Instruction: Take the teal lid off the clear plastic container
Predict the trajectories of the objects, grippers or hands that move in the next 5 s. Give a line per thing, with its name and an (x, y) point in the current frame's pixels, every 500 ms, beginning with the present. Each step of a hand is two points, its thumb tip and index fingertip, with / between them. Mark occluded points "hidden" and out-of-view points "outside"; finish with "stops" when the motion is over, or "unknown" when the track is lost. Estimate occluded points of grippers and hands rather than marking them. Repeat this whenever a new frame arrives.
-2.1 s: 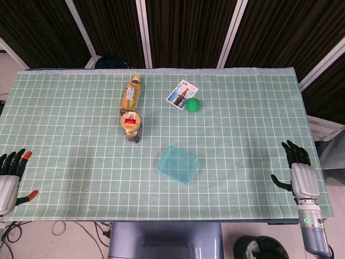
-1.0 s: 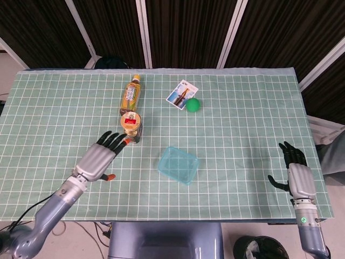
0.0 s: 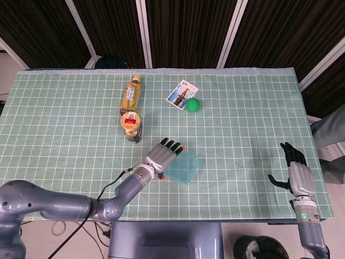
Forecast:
teal lid: (178, 165) (179, 165) (182, 164) (184, 165) (184, 165) (186, 165) (188, 167) stops
clear plastic container: (178, 166) (179, 166) (182, 165) (183, 166) (184, 166) (186, 167) (188, 168) stops
left hand: (163, 178)/(183, 148) (167, 179)/(187, 149) (170, 176)/(190, 146) (170, 176)/(192, 147) (170, 176)/(193, 147) (173, 177)/(195, 148) (175, 179)/(197, 150) stops
right hand: (268, 175)/(281, 144) (268, 175)/(280, 144) (267, 174)/(279, 143) (246, 178)/(254, 145) (212, 185)/(217, 151) (202, 188)/(207, 155) (200, 189)/(207, 156) (199, 190)/(206, 157) (197, 191)/(205, 158) (196, 189)/(204, 157) (196, 188)/(205, 155)

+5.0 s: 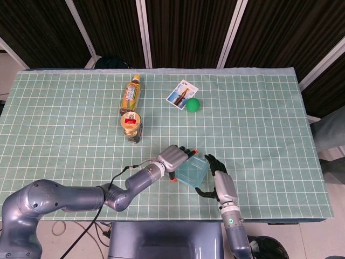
teal lid: (190, 168) (190, 167) (192, 168) (194, 169) (195, 167) (195, 167) (196, 168) (204, 160) (217, 145) (210, 137) (210, 137)
clear plastic container: (189, 169) (190, 168) (191, 170) (193, 172) (193, 172) (192, 174) (192, 181) (194, 188) stops
left hand: (176, 181)/(197, 152) (177, 181)/(197, 152) (178, 182)/(198, 154) (178, 183)/(200, 155) (176, 179)/(199, 152) (173, 176)/(197, 148) (170, 168)/(192, 138) (164, 163)/(187, 131) (158, 160)/(180, 126) (142, 160)/(161, 124) (87, 171)/(94, 131)
right hand: (196, 188)/(205, 155) (196, 186)/(207, 154) (198, 184)/(208, 151) (200, 181)/(208, 152) (202, 179)/(205, 162) (205, 176)/(203, 170) (207, 172)/(205, 167) (210, 157)/(210, 150) (220, 142)/(219, 133) (230, 138)/(243, 110) (255, 161)/(265, 129)

